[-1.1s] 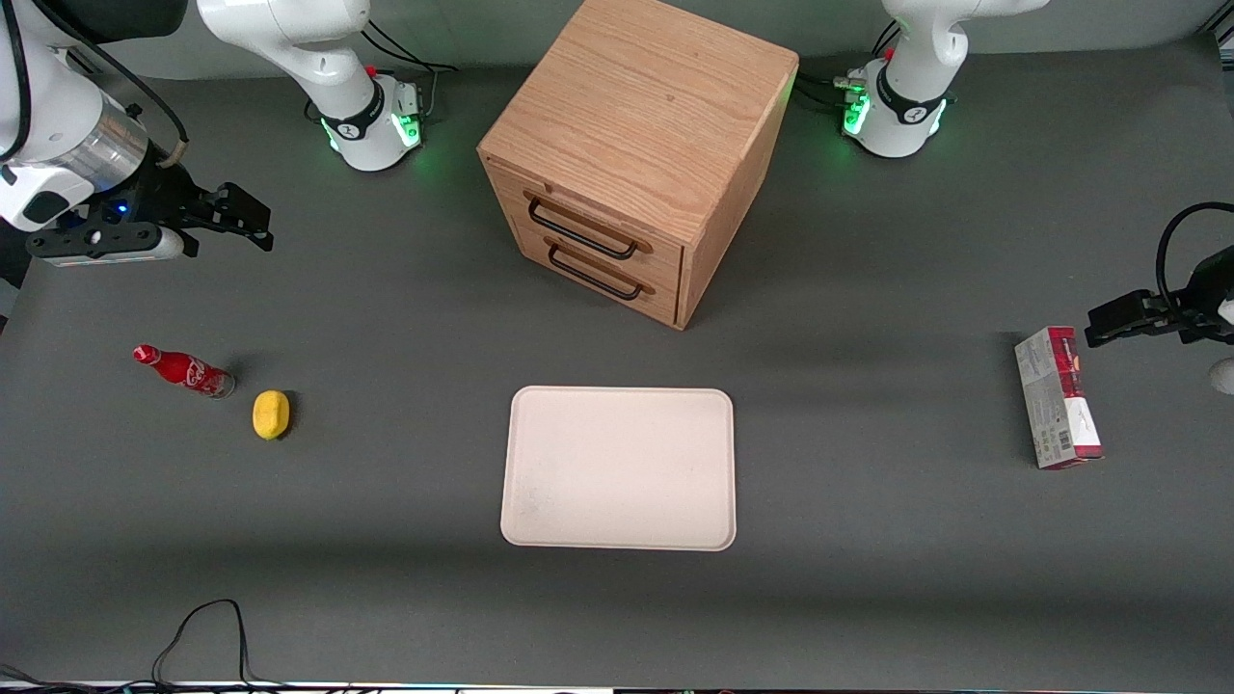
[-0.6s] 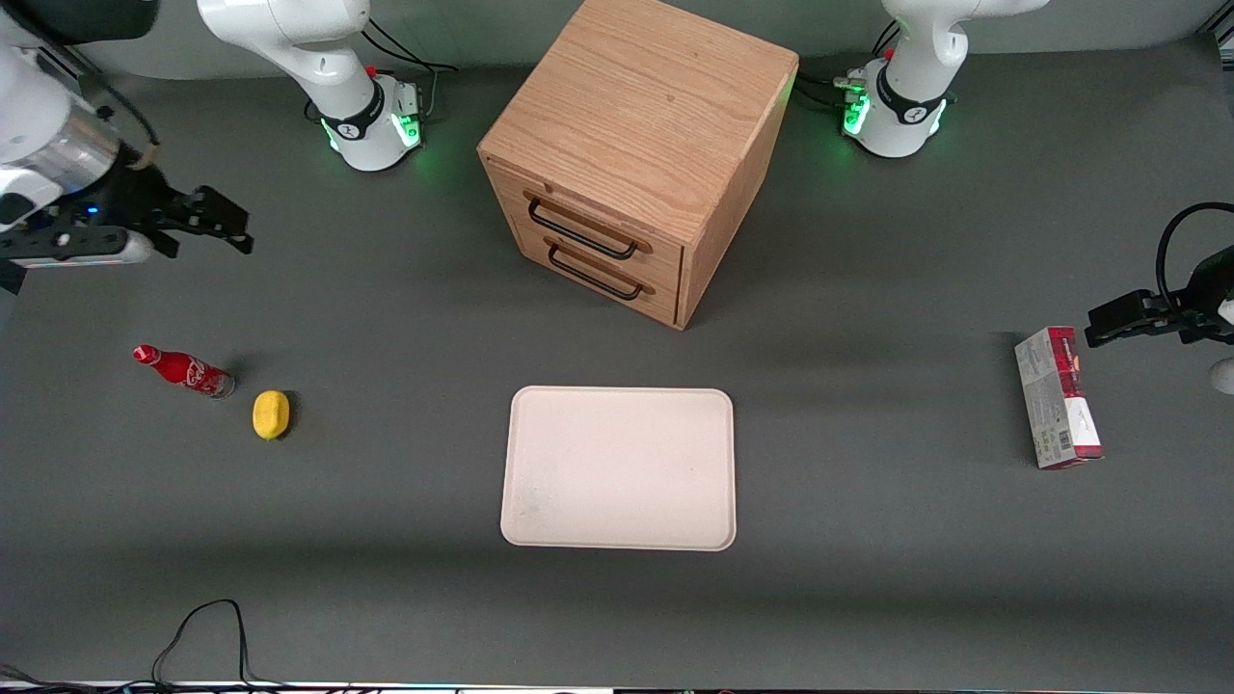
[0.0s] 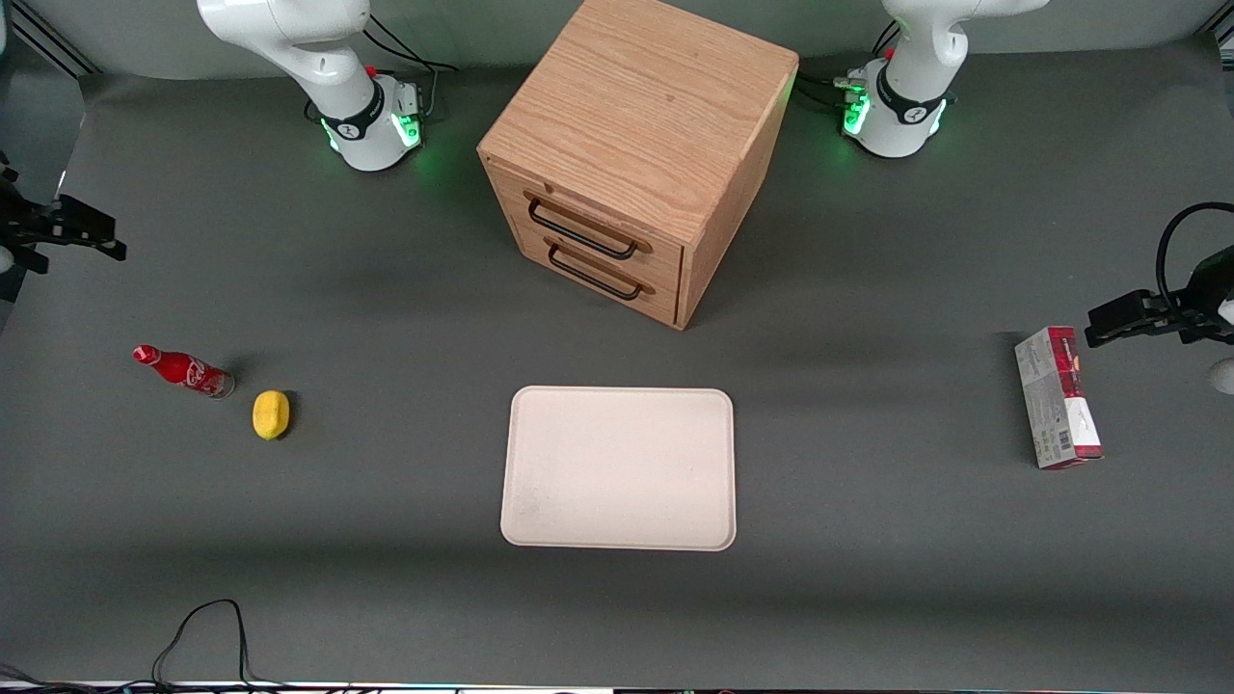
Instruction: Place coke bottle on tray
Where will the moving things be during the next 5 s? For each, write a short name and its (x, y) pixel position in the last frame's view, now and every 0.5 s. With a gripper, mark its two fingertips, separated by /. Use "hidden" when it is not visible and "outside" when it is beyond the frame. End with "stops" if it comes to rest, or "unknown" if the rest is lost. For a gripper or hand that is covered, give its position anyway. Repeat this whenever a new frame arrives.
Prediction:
red coke bottle: (187, 372) (187, 372) (187, 372) (187, 372) (187, 372) (181, 375) (172, 367) (230, 353) (407, 384) (510, 462) (534, 495)
gripper: (51, 268)/(123, 255) (31, 311)/(100, 297) (105, 373)/(161, 359) (125, 367)/(179, 357) (145, 366)/(177, 359) (149, 368)/(167, 364) (112, 370)/(134, 364) (148, 327)/(175, 321) (378, 372)/(402, 369) (483, 452)/(505, 449) (507, 486)/(528, 483)

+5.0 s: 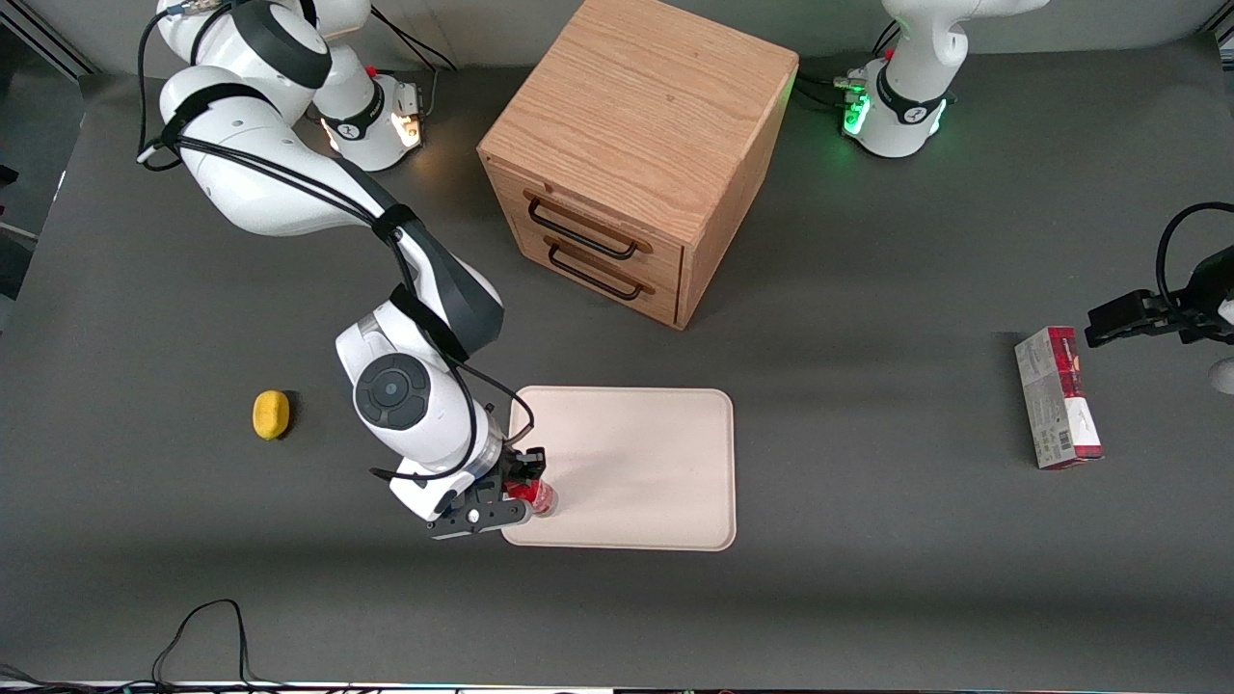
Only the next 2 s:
gripper: (507, 486)/(527, 482) (509, 486)/(532, 481) (476, 483)/(539, 473) (319, 379)/(392, 379) (188, 271)/(258, 271)

